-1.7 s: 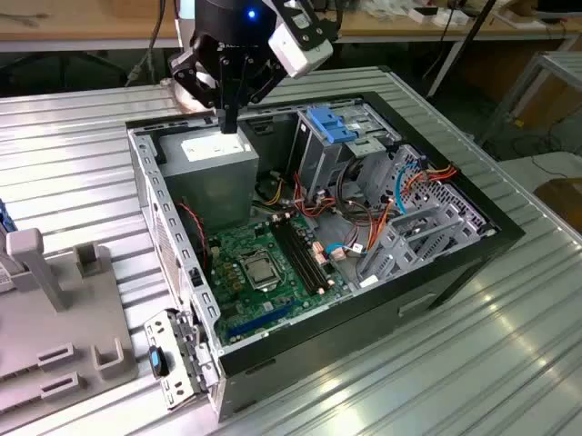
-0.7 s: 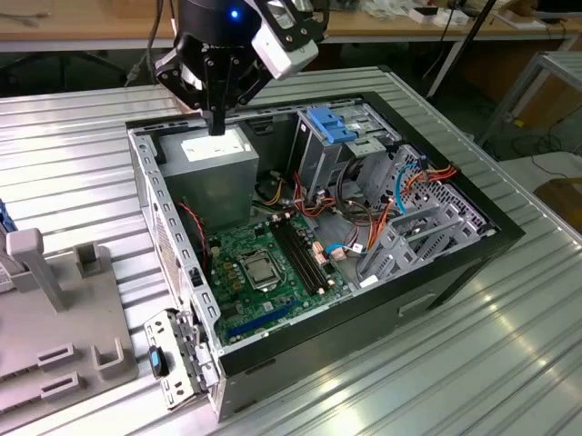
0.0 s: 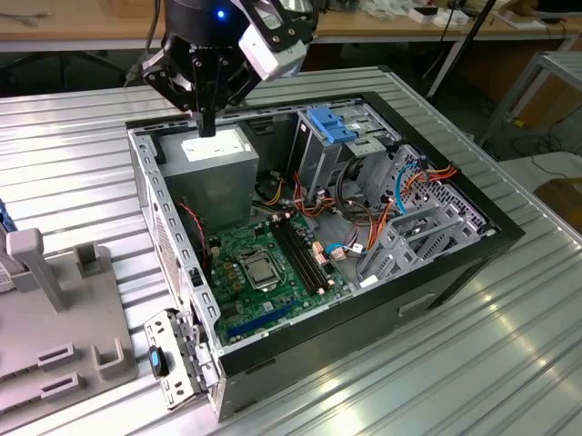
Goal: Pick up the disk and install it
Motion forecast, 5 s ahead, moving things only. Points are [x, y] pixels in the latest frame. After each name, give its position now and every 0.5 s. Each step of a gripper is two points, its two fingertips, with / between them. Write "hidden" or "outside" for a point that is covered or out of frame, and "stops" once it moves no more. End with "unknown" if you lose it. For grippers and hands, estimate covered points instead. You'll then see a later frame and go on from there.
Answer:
gripper: [207, 134]/[206, 134] [196, 136]/[196, 136] [183, 138]/[183, 138] [172, 139]/[172, 139] [163, 141]/[162, 141] [155, 141]/[154, 142] [145, 142]/[144, 142] [129, 142]/[128, 142] [106, 145]/[106, 145] [77, 147]/[76, 147] [51, 149]/[50, 149]

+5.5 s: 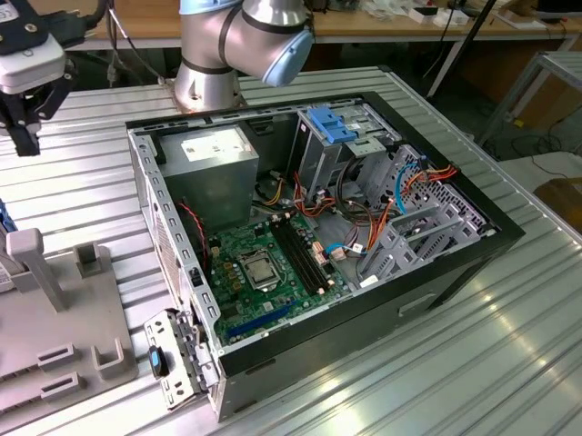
gripper: [26, 152]/[26, 152] outside outside outside outside outside outside stops

